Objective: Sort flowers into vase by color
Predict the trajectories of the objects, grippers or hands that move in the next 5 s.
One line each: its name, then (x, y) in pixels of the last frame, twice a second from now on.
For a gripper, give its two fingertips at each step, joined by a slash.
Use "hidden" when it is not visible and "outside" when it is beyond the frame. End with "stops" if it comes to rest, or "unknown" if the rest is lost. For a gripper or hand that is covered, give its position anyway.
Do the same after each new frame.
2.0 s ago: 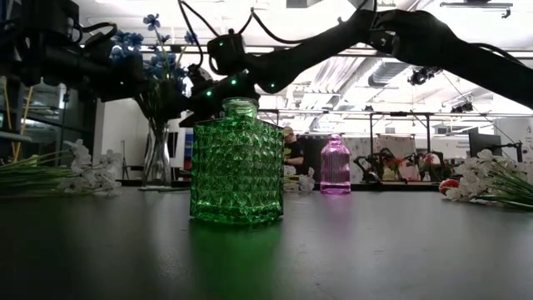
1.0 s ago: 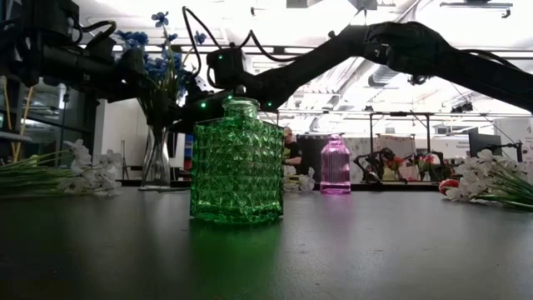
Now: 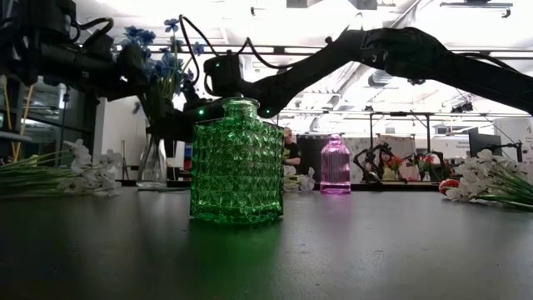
blue flower bunch: (165, 80) (164, 88) stops
left gripper: (164, 83)/(163, 89) (162, 76)/(157, 90) (157, 64)/(156, 84) (153, 52)/(155, 78) (151, 45)/(155, 75) (151, 44)/(155, 74) (151, 44)/(155, 74) (151, 44)/(155, 74) (152, 44)/(155, 74) (149, 38)/(153, 70) (141, 23)/(146, 59)
right gripper: (147, 130)/(162, 133) (151, 132)/(164, 135) (151, 132)/(165, 135) (152, 132)/(165, 135) (151, 132)/(167, 135) (152, 130)/(173, 134) (172, 131)/(193, 136) (225, 149)/(244, 152) (277, 168)/(294, 171) (329, 167)/(355, 173) (393, 144)/(442, 153)

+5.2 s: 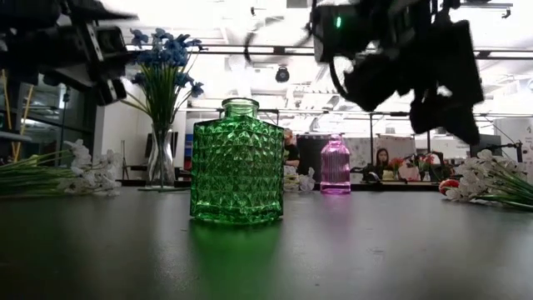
white flower bunch: (495, 180) (495, 180) (495, 180) (495, 180) (495, 180) (495, 180) (495, 181) (493, 177) (447, 116) (369, 41) (336, 42)
left gripper: (138, 17)/(143, 54) (157, 19)/(163, 51) (198, 12)/(205, 44) (222, 21)/(224, 53) (223, 23)/(225, 54) (223, 23)/(225, 55) (223, 23)/(225, 55) (223, 23)/(225, 55) (224, 23)/(225, 55) (225, 18)/(226, 50) (227, 11)/(229, 43)
right gripper: (418, 134)/(476, 145) (468, 77)/(523, 103) outside outside outside outside outside outside outside (377, 65)/(383, 68) (327, 75)/(333, 78)

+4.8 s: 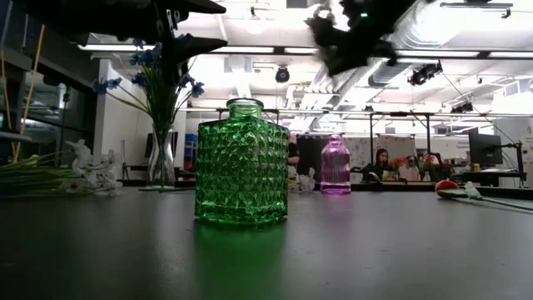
white flower bunch: (335, 37) (337, 48) (339, 58) (341, 68) (337, 93) (344, 97) (348, 95) stops
left gripper: (227, 10)/(228, 43) (228, 11)/(229, 43) (229, 13)/(230, 44) (231, 14)/(231, 44) (231, 14)/(231, 44) (231, 14)/(231, 44) (232, 62)/(239, 80) (234, 122)/(250, 125) (233, 154)/(250, 152) (230, 167)/(242, 166) (228, 180)/(235, 179)
right gripper: (326, 72)/(332, 75) (329, 79)/(334, 83) (331, 86)/(335, 90) (333, 93)/(336, 97) (324, 102)/(340, 108) (343, 103)/(361, 109) (362, 102)/(380, 108) (379, 100)/(398, 108) (384, 97)/(404, 106) (382, 94)/(403, 104) (380, 91)/(403, 102)

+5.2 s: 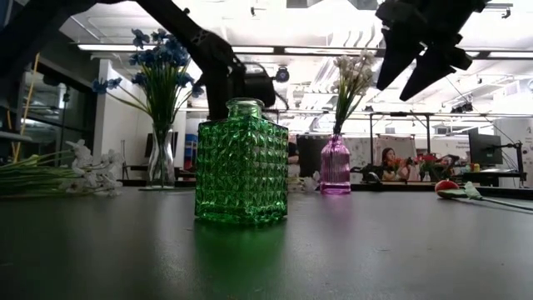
white flower bunch: (278, 180) (279, 108) (280, 67) (281, 35) (278, 19) (268, 30) (290, 30) (312, 29) (309, 38) (295, 51) (306, 58)
left gripper: (227, 185)/(232, 185) (240, 115)/(244, 113) (257, 69)/(259, 70) (274, 30)/(274, 34) (284, 8)/(282, 13) (281, 12)/(280, 17) (249, 12)/(248, 23) (216, 12)/(215, 29) (202, 13)/(202, 32) stops
right gripper: (379, 90)/(402, 101) (364, 76)/(387, 93) (332, 58)/(352, 62) (296, 38)/(311, 25) (275, 21)/(286, 5) (277, 7)/(281, 10) (288, 24)/(295, 27) (300, 41)/(309, 43) (300, 64)/(309, 64) (296, 85)/(304, 83) (306, 90)/(314, 88)

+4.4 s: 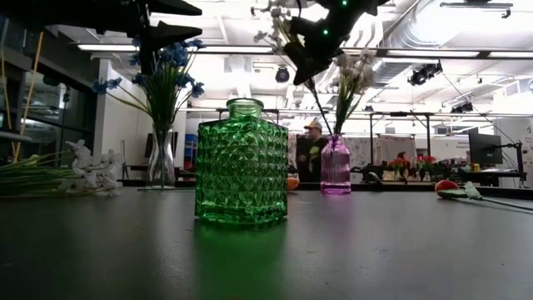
white flower bunch: (293, 50) (304, 57) (314, 64) (313, 77) (305, 83) stops
right gripper: (294, 84)/(302, 83) (304, 89)/(312, 87) (313, 93)/(321, 92) (311, 95)/(326, 95) (300, 92)/(321, 98) (300, 52)/(318, 63) (307, 33)/(320, 45) (298, 48)/(313, 50) (292, 63)/(310, 66) (297, 66)/(311, 67) (308, 55)/(314, 55)

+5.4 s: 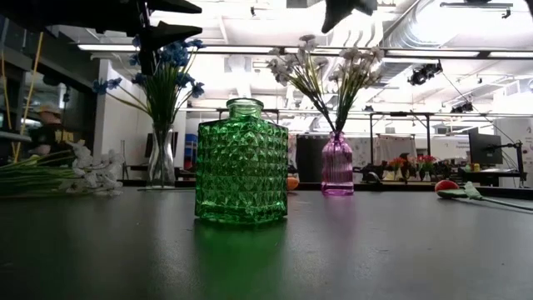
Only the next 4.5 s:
white flower bunch: (306, 80) (306, 80) (306, 80) (305, 81) (305, 82) (305, 81) (306, 76) (309, 66) (310, 59) (311, 57)
right gripper: (321, 32)/(326, 32) (323, 12)/(327, 12) (309, 47)/(313, 47) (309, 93)/(314, 93) (303, 91)/(314, 91) (305, 90)/(320, 90) (308, 88)/(322, 88) (310, 81)/(319, 81) (311, 76)/(316, 76) (310, 74)/(315, 74)

